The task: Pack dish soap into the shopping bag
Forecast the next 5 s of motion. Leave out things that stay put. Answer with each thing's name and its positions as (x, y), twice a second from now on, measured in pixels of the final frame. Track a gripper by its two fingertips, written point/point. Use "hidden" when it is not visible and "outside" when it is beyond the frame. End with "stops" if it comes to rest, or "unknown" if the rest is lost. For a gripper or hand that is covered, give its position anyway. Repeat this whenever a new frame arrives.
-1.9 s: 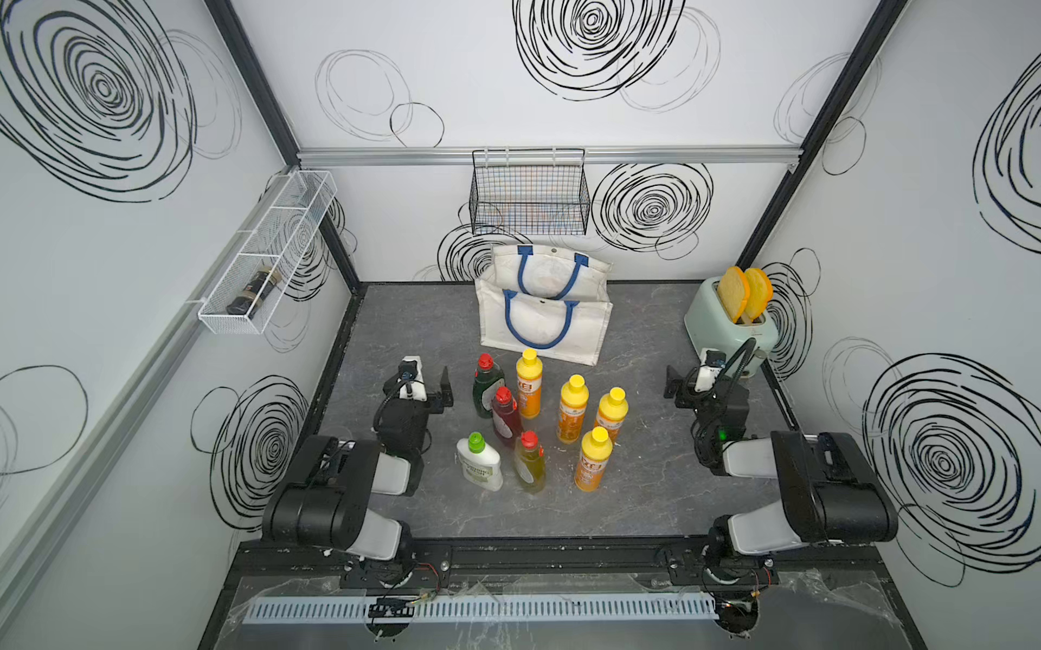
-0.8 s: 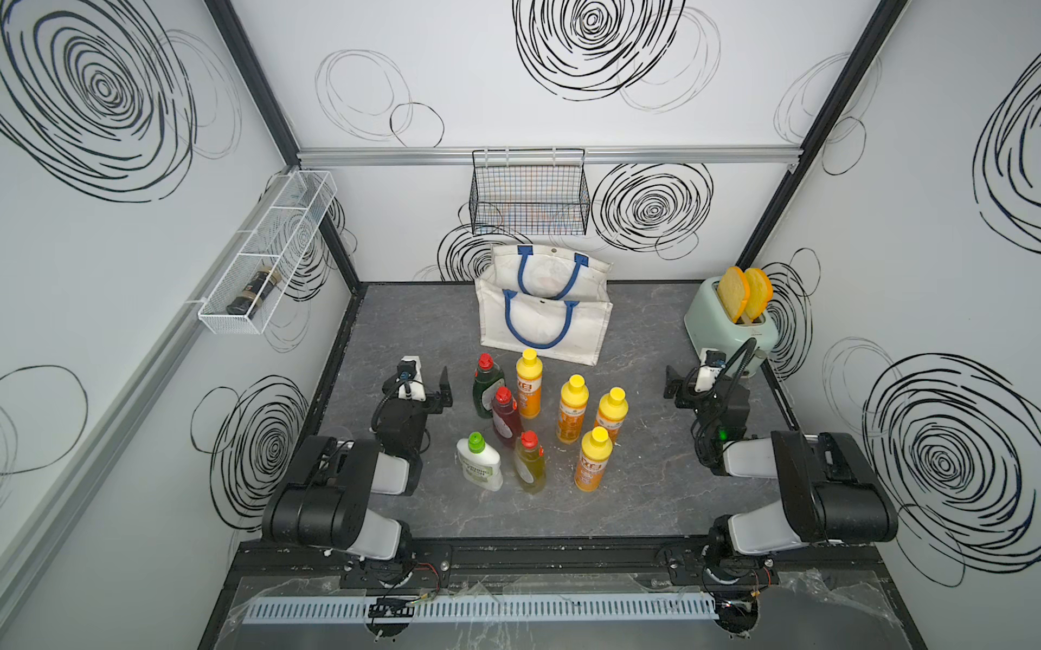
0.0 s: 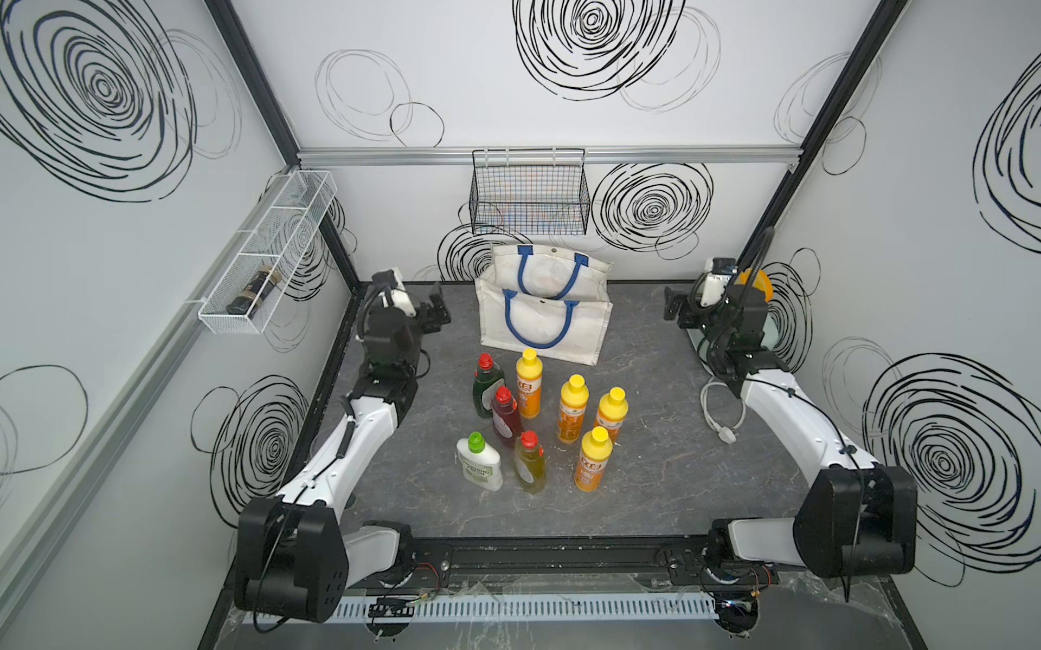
white tote bag with blue handles: (545, 304) (545, 304) (545, 304) (545, 304) (549, 305) (560, 312) (574, 330) stops
robot's left gripper: (396, 294)/(439, 285) (436, 278)/(476, 277) (435, 296)/(471, 291) (433, 293)/(470, 289) (433, 296)/(471, 293) (449, 298)/(486, 298) (470, 303)/(506, 308) (479, 308)/(514, 314) (491, 281)/(528, 289) (483, 304)/(518, 309) (485, 306)/(522, 310)
robot's right gripper: (665, 290)/(706, 291) (622, 258)/(660, 253) (587, 279)/(620, 274) (593, 285)/(617, 282) (601, 289)/(610, 288) (613, 298)/(614, 298) (628, 318)/(629, 318) (623, 315)/(633, 313) (631, 312)/(656, 304) (601, 377)/(626, 358) (598, 388)/(622, 371)

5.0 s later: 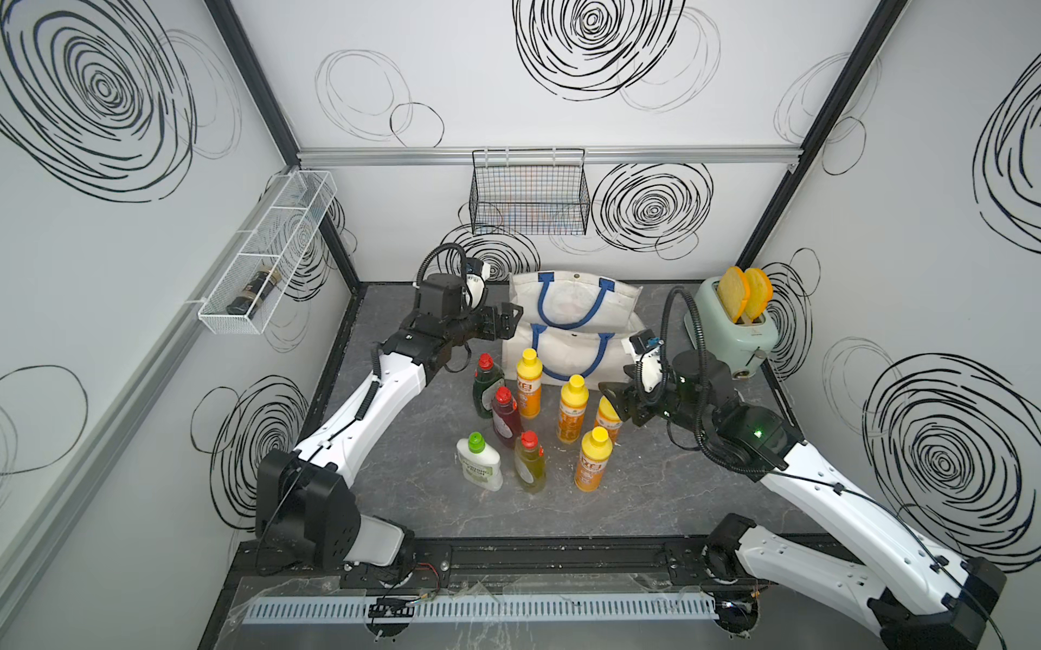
orange soap bottle with yellow cap: (608, 419) (608, 419) (608, 419) (608, 417) (609, 412) (615, 395) (620, 377) (624, 357) (622, 328) (617, 296) (616, 272)
robot's right gripper: (598, 388)/(622, 371) (601, 395)/(624, 380) (604, 403)/(623, 392) (603, 402)/(617, 393) (605, 396)/(616, 389) (602, 384)/(613, 377) (615, 361)/(627, 355) (625, 322)/(637, 316) (620, 284)/(633, 278) (616, 246)/(629, 240) (617, 221)/(630, 216)

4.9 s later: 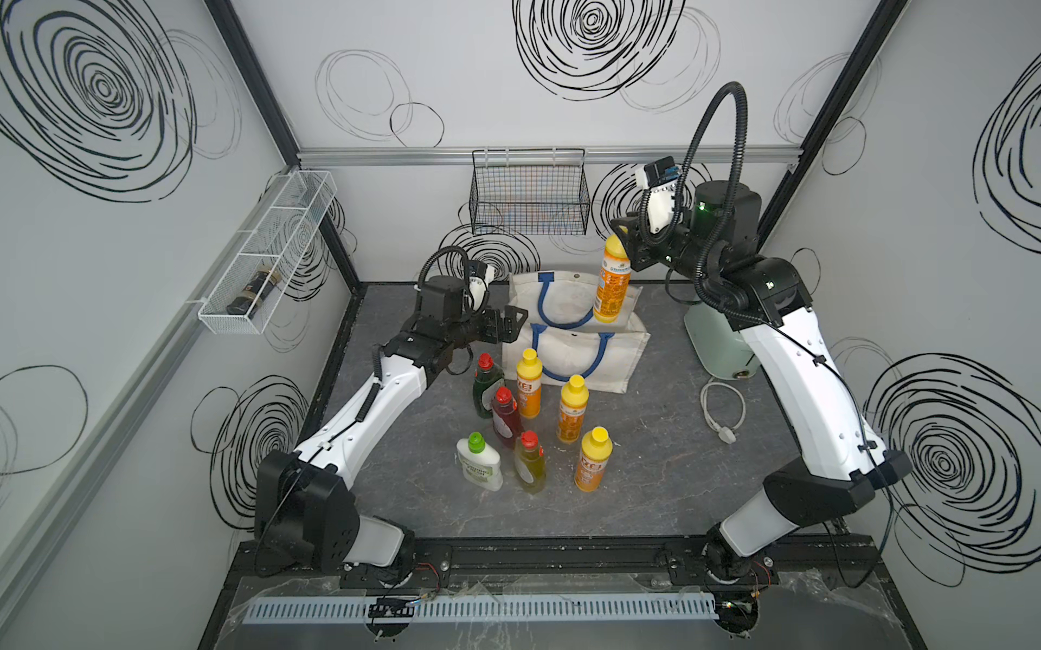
orange soap bottle with yellow cap: (615, 273) (623, 266) (619, 285) (617, 303) (618, 315) stops
robot's right gripper: (615, 222)/(628, 216) (624, 220)/(636, 216) (616, 241)/(627, 237) (615, 265)/(626, 261) (620, 277)/(631, 274) (619, 289)/(630, 286) (619, 291)/(630, 288) (618, 291)/(630, 288) (618, 287)/(636, 282) (618, 285)/(638, 280) (612, 286)/(643, 275)

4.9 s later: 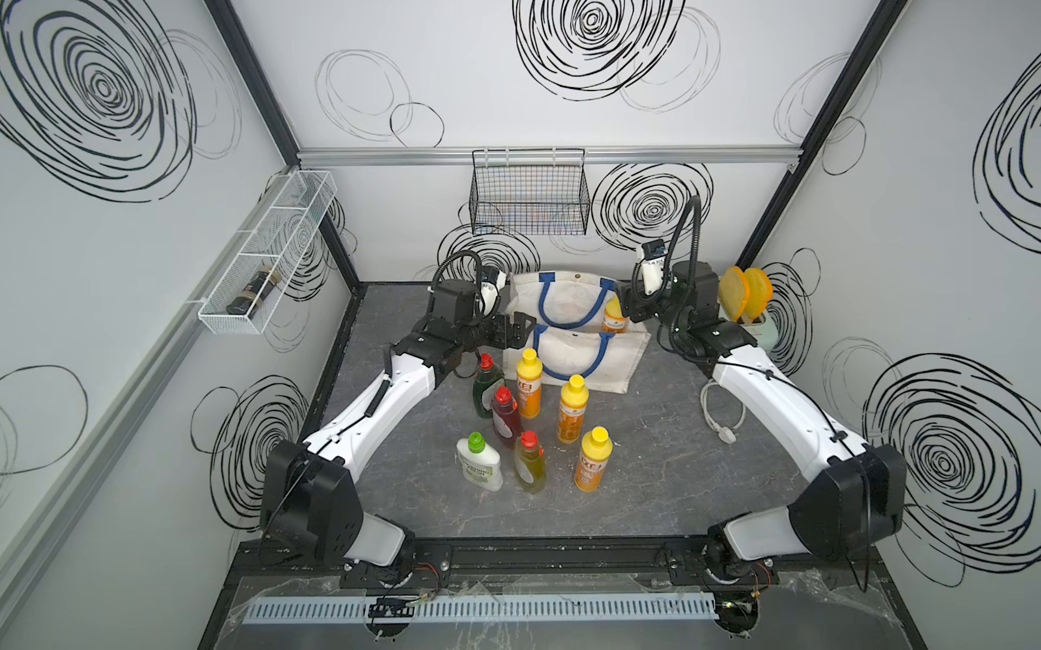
orange soap bottle with yellow cap: (592, 460) (592, 460) (592, 460) (592, 460) (592, 460) (593, 460) (594, 460) (595, 459) (597, 454) (605, 435) (617, 399)
robot's left gripper: (501, 315)/(536, 322) (520, 318)/(556, 330) (491, 293)/(528, 300) (500, 307)/(536, 315) stops
robot's right gripper: (613, 286)/(641, 278) (598, 314)/(639, 293) (589, 362)/(624, 330) (566, 436)/(590, 395) (572, 431)/(599, 393) (582, 433)/(605, 405) (585, 433)/(604, 411) (585, 434)/(598, 418) (586, 426)/(594, 417) (594, 406)/(604, 397) (605, 375)/(616, 368)

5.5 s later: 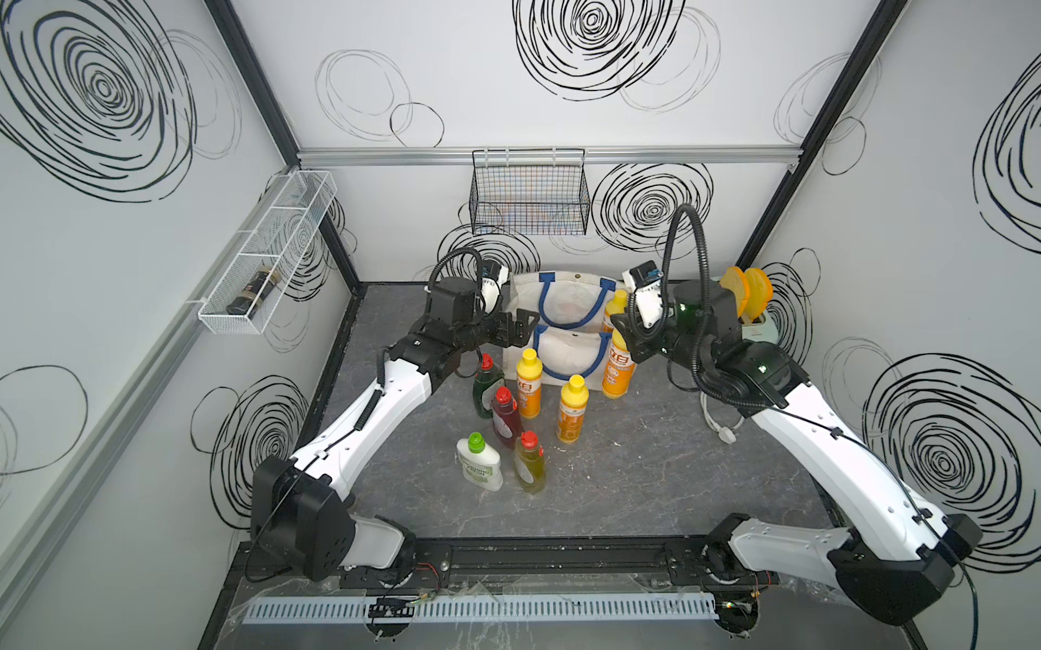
orange soap bottle with yellow cap: (621, 357) (615, 327) (621, 296) (625, 284) (623, 292) (620, 310) (620, 325) (619, 334) stops
robot's right gripper: (611, 319)/(622, 313) (605, 282)/(617, 276) (609, 236)/(622, 230) (618, 226)/(631, 221) (614, 239)/(626, 235) (613, 263)/(624, 259) (618, 285)/(630, 281) (620, 296)/(631, 292) (617, 305)/(628, 302) stops

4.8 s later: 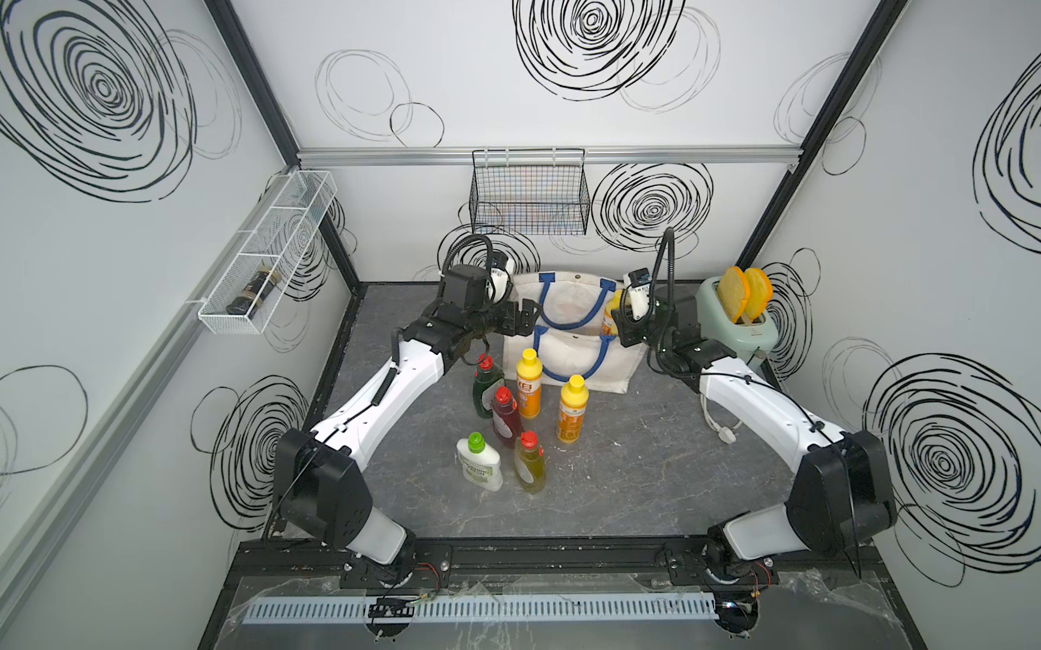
robot's right gripper: (613, 312)/(626, 308) (610, 309)/(630, 303) (615, 299)/(640, 291) (596, 315)/(634, 295) (578, 366)/(611, 332) (570, 412)/(596, 375) (574, 419)/(596, 389) (573, 398)/(590, 379) (569, 395)/(584, 376) (564, 393)/(577, 377) (565, 391)/(574, 378)

